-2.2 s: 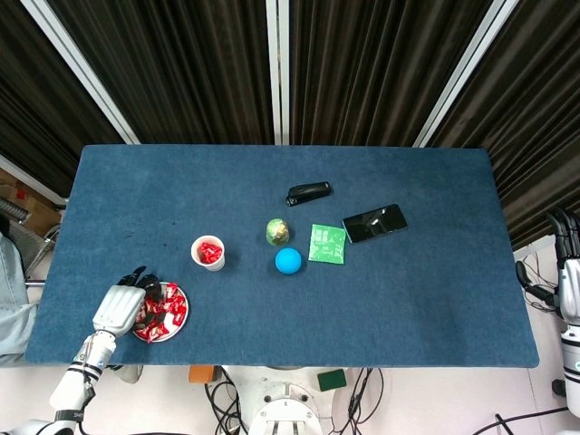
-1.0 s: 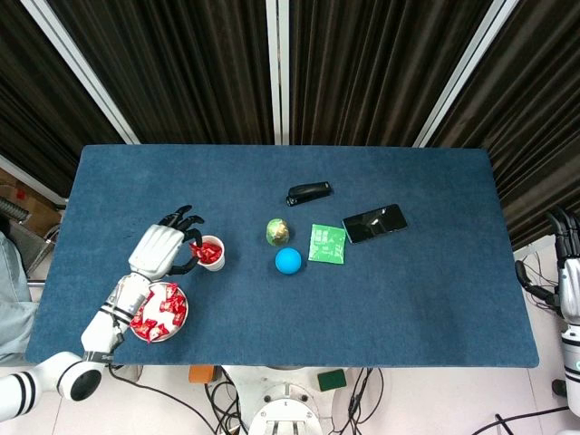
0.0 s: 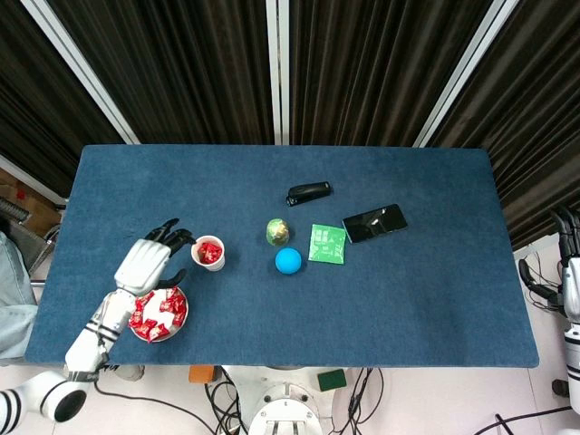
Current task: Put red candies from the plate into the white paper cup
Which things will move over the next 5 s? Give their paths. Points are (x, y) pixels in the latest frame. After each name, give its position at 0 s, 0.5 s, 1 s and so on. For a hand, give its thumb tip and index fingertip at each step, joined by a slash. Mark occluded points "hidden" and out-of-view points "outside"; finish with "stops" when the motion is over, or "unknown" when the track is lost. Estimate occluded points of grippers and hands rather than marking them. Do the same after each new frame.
red wrapped candy: (143, 298) (143, 298) (143, 298) (143, 298) (143, 298) (143, 300) (142, 302) (141, 306) (141, 307) (151, 290) (181, 254)
left robot hand: (184, 271)/(194, 242) (161, 303)/(171, 278) (152, 312)/(160, 292) (143, 311)/(151, 288) (141, 311)/(147, 287) (145, 312)/(150, 291) (145, 312)/(149, 293) (142, 316)/(146, 296) (141, 316)/(145, 299) (155, 295)/(157, 283) (184, 261)/(188, 247)
right robot hand: (522, 260)/(552, 212) (518, 262)/(547, 212) (515, 262)/(543, 212) (513, 262)/(540, 212) (512, 262)/(538, 212) (513, 262)/(539, 213) (513, 262)/(539, 213) (513, 262)/(539, 213) (511, 262)/(536, 213) (511, 261)/(536, 212) (516, 263)/(544, 215)

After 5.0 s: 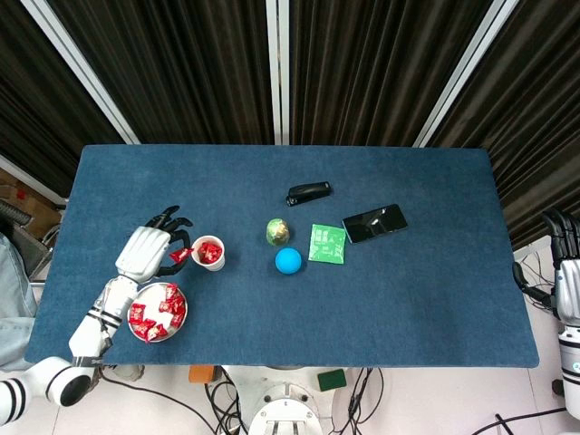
red wrapped candy: (181, 254) (201, 247) (208, 248) stops
red wrapped candy: (177, 304) (177, 304) (177, 304) (177, 304) (177, 304) (177, 304) (177, 304) (176, 306) (172, 308) (170, 304) (161, 279)
left robot hand: (184, 261)/(188, 247) (204, 254)/(208, 240) (208, 253)/(216, 234) (176, 280)/(183, 262) (166, 306)/(172, 286) (167, 314)/(174, 292) (169, 316)/(176, 293) (169, 317)/(178, 296) (169, 318)/(174, 300) (168, 312)/(172, 295) (159, 286)/(162, 271)

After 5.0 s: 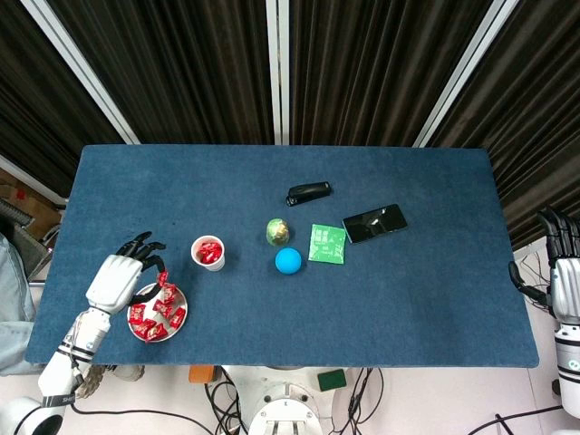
red wrapped candy: (161, 279) (193, 256) (205, 253) stops
red wrapped candy: (162, 308) (162, 308) (162, 308) (162, 308) (162, 308) (162, 308) (162, 308) (162, 308) (161, 308) (159, 309) (152, 294)
left robot hand: (159, 286)/(162, 271) (190, 263)/(193, 248) (203, 261)/(209, 245) (202, 260)/(212, 238) (174, 266)/(182, 242) (155, 308)/(164, 285) (159, 317)/(163, 298) (160, 316)/(164, 299) (161, 316)/(165, 302) (159, 316)/(162, 304) (152, 300)/(154, 288)

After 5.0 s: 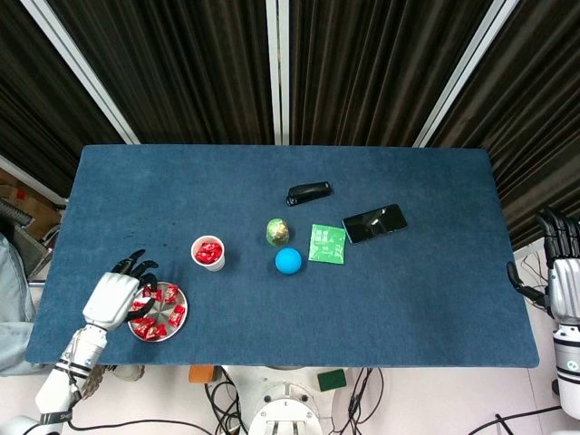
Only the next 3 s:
red wrapped candy: (152, 294) (172, 259) (197, 247) (204, 247) stops
left robot hand: (152, 300)/(154, 288) (172, 265)/(174, 253) (197, 253)/(199, 241) (203, 253)/(206, 242) (203, 253)/(213, 237) (198, 252)/(210, 229) (124, 275)/(126, 242)
right robot hand: (510, 263)/(536, 215) (509, 263)/(535, 214) (511, 263)/(538, 214) (513, 263)/(539, 214) (514, 263)/(540, 214) (515, 263)/(541, 214) (526, 269)/(555, 223)

